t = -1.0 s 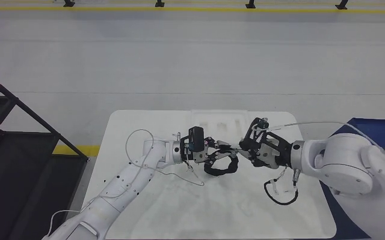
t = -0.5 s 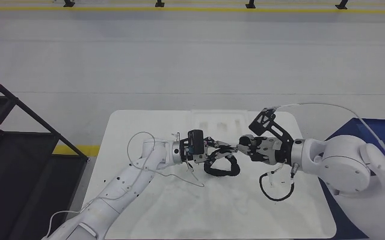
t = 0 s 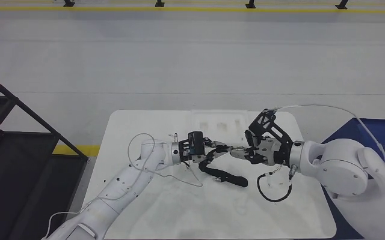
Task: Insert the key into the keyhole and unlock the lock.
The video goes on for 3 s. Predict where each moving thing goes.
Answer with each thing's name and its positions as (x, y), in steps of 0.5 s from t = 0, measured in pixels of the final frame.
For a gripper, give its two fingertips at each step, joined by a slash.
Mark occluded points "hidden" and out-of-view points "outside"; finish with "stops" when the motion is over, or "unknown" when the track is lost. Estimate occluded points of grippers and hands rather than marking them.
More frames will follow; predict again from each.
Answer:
black chain lock: (221, 169) (215, 172) (215, 177) stops
small key with ring: (238, 148) (229, 160) (227, 178) (228, 193) stops
robot's left gripper: (227, 147)/(228, 148) (217, 158)/(217, 159) (215, 168)/(215, 179) (205, 126)/(205, 163) (192, 86)/(197, 121) (181, 70)/(187, 103) (181, 70)/(187, 103)
robot's right gripper: (230, 154)/(245, 136) (235, 159)/(255, 128) (237, 162)/(252, 130) (236, 157)/(247, 123) (234, 134)/(239, 100) (232, 116)/(236, 82) (232, 116)/(236, 82)

